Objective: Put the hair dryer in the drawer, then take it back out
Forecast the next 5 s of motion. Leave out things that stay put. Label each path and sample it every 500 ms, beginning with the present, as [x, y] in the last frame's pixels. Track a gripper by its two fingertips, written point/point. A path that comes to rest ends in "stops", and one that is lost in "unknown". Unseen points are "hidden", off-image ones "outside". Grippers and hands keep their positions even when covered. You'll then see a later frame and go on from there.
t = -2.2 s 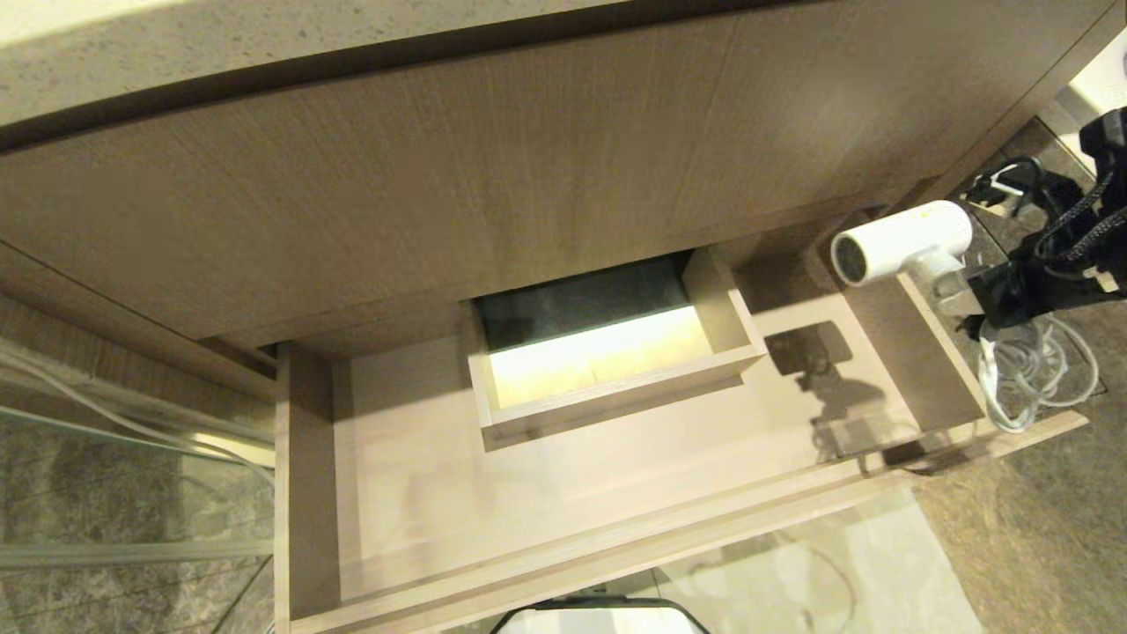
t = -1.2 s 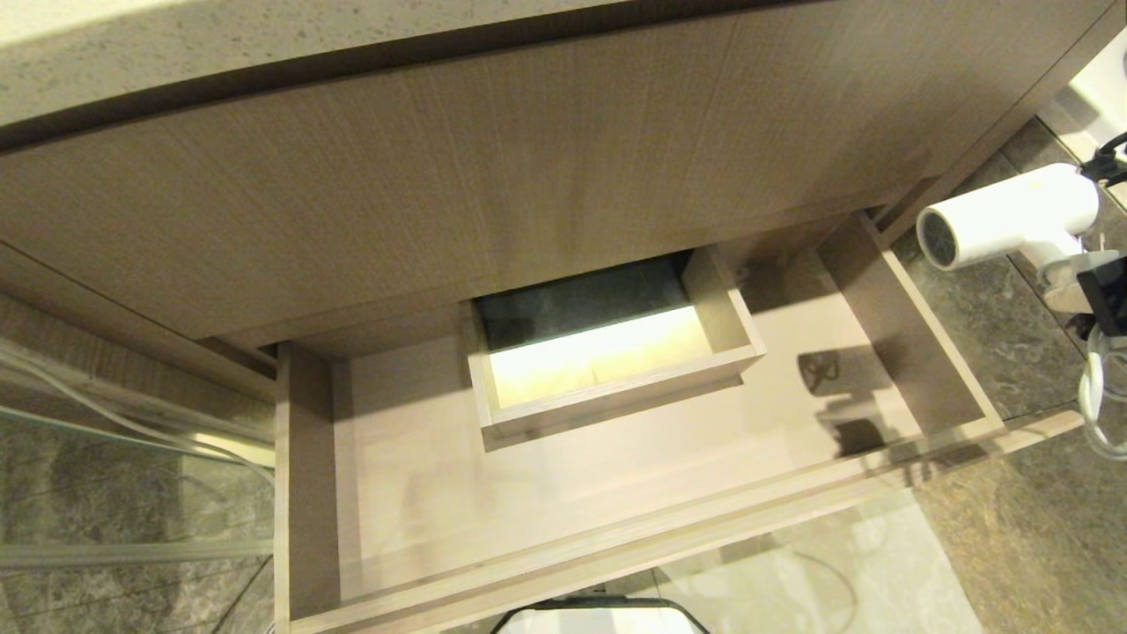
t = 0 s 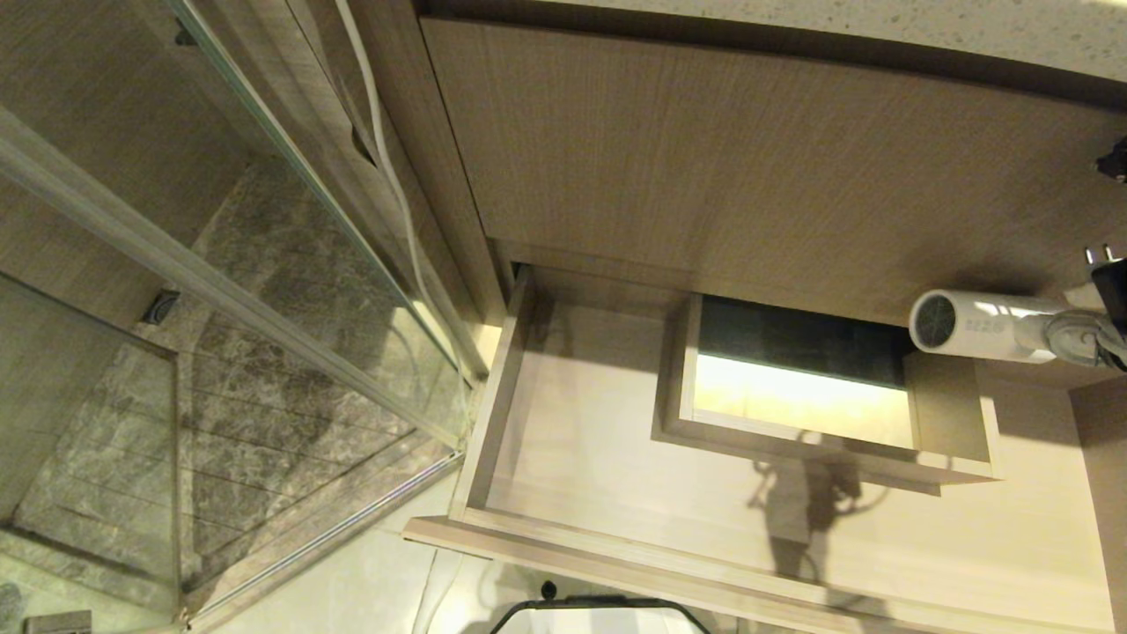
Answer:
white hair dryer with cord: [1028, 331] [1036, 335] [1046, 342] [1079, 391] [1080, 394] [1088, 392] [1094, 387] [1103, 389] [1110, 391] stops
light wooden drawer: [792, 456] [792, 456] [792, 456] [792, 456] [792, 456] [792, 456] [792, 456] [792, 456] [792, 456] [789, 463] [782, 477]
robot's right gripper: [1075, 288]/[1106, 276] [1078, 288]/[1109, 277] [1112, 324]/outside outside outside outside outside outside outside outside outside

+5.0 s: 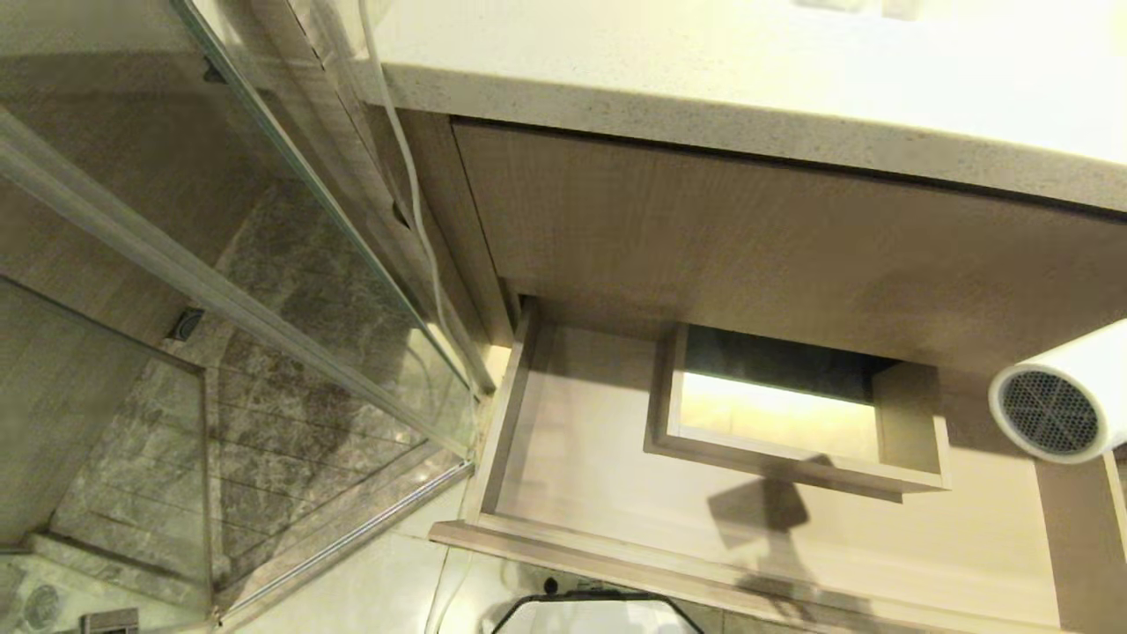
white hair dryer with cord: [1115, 398] [1117, 401] [1118, 396] [1115, 391] [1112, 388] [1108, 369] [1102, 352] [1081, 344] [1019, 283] [942, 195] [876, 170]
light wooden drawer: [782, 477] [773, 490] [766, 493] [766, 493] [767, 500] [771, 525] [780, 555] stops
robot's right gripper: outside outside outside outside outside outside outside outside outside [1064, 131]/[1078, 115] [965, 78]/[977, 63]

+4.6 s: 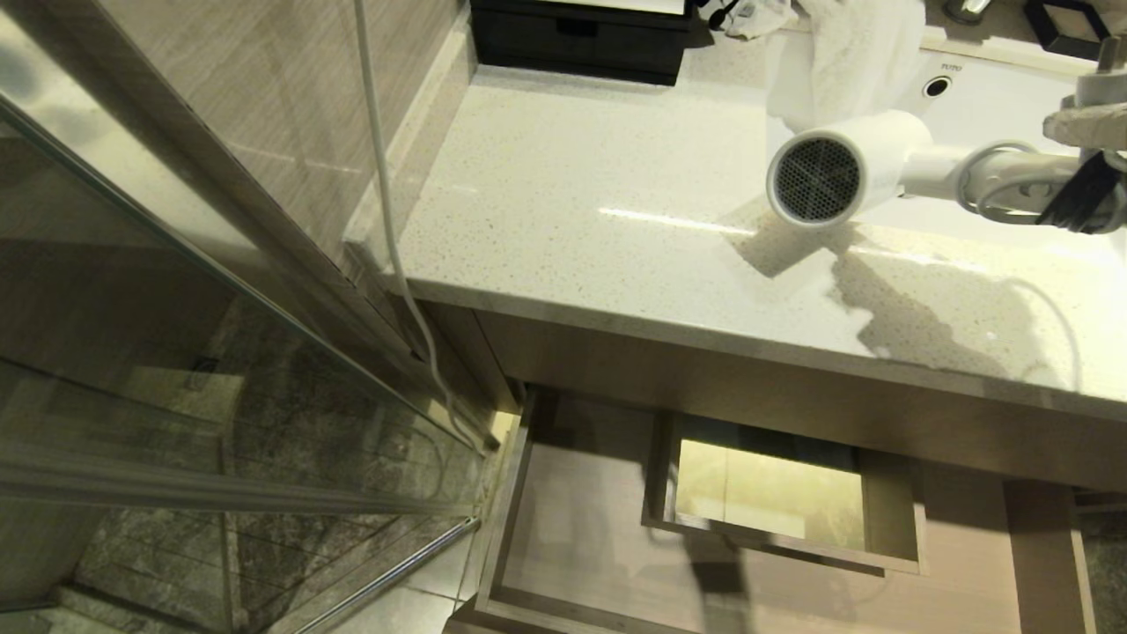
white hair dryer with cord: [926, 176] [863, 169] [800, 161] [769, 171] [760, 189] stops
robot's right gripper: [1042, 116]/[1056, 100] [948, 68]/[959, 54] [853, 97]/[864, 84] [812, 140]/[822, 127] [796, 192]/[805, 180] [790, 222]/[796, 213] [793, 219]/[799, 210] [795, 221]/[810, 198] [814, 220]/[844, 177] [931, 226]/[955, 182] [1049, 235]/[1050, 233]

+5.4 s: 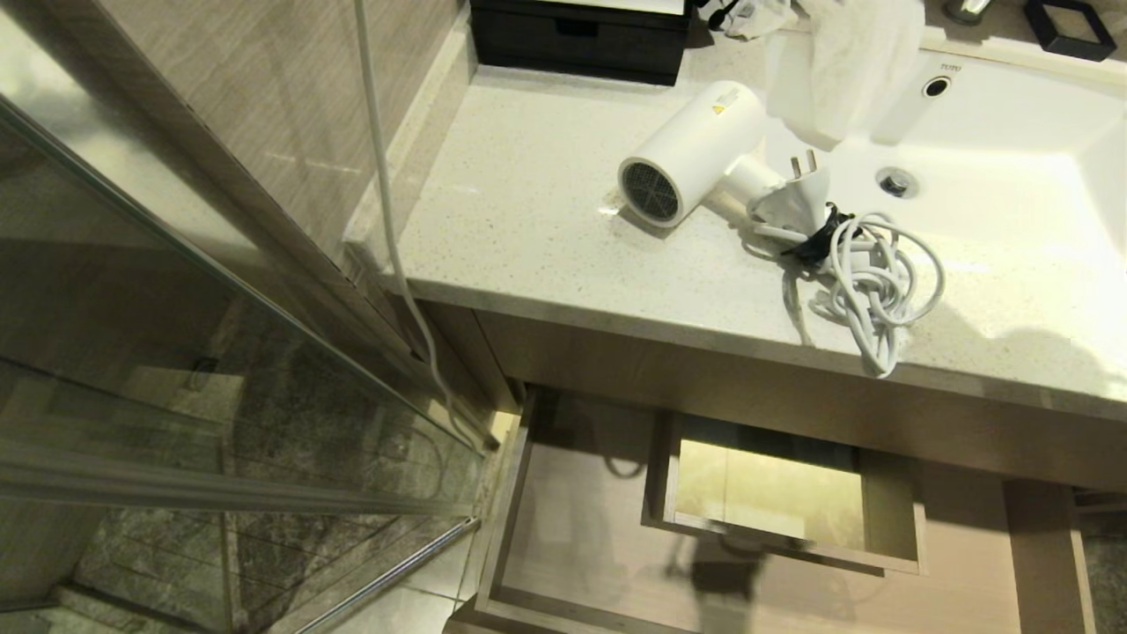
white hair dryer with cord: [757, 197] [747, 169] [738, 142] [726, 107] [730, 78] [781, 39] [894, 19] hidden hidden hidden hidden
light wooden drawer: [780, 555] [775, 536] [770, 517] [766, 493] [767, 483] [775, 476] [784, 466] [797, 451] [801, 447] [737, 436] [651, 420]

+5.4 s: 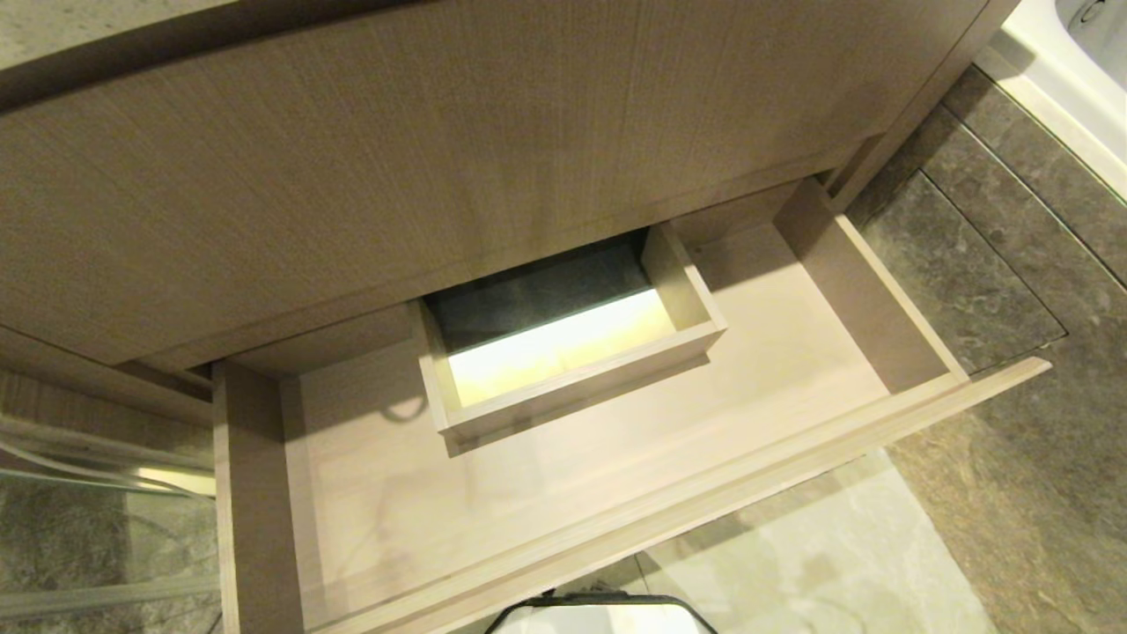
light wooden drawer: [581, 407] [581, 407] [581, 407] [572, 391] [561, 372] [550, 353] [536, 321] [521, 288] [513, 271] stops
robot's right gripper: outside outside [1091, 531]/[1093, 530] [961, 468]/[963, 467] [914, 408]/[915, 407] [875, 319]/[877, 319] [838, 261]/[839, 260] [847, 271]/[848, 270] [821, 258]/[823, 257] [805, 236]/[807, 236] [793, 236]/[795, 236]

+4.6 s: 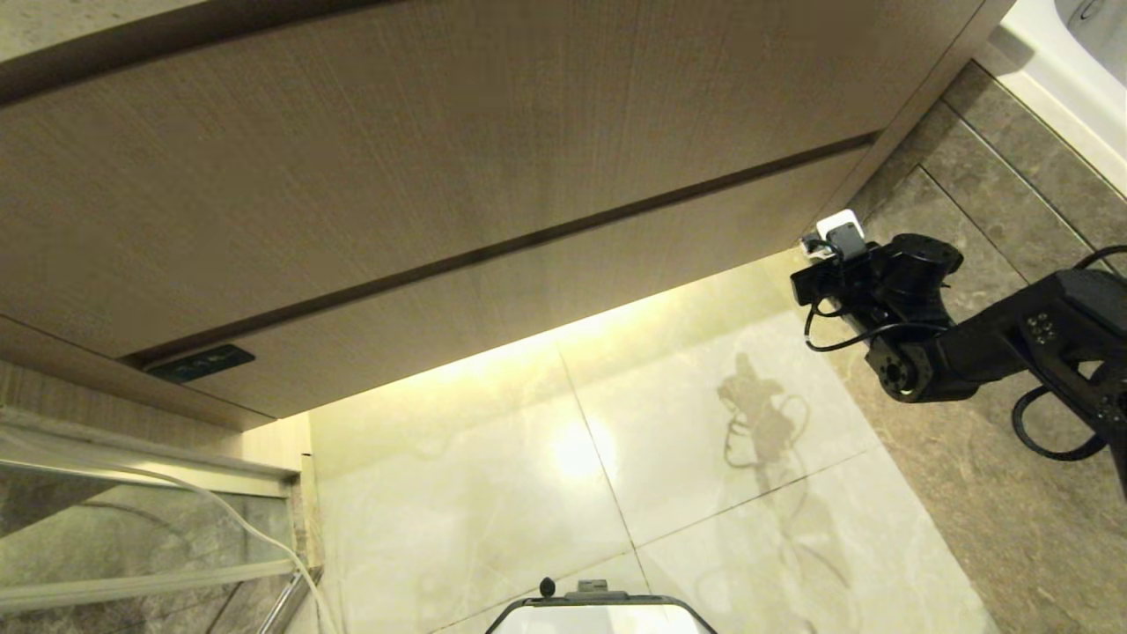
robot's right gripper: [802, 239]/[803, 238] [790, 235]/[792, 234] [763, 235]/[764, 235] [733, 248]/[734, 248] [734, 269]/[735, 269] [796, 311]/[798, 311] [985, 423]/[987, 423] outside outside outside outside

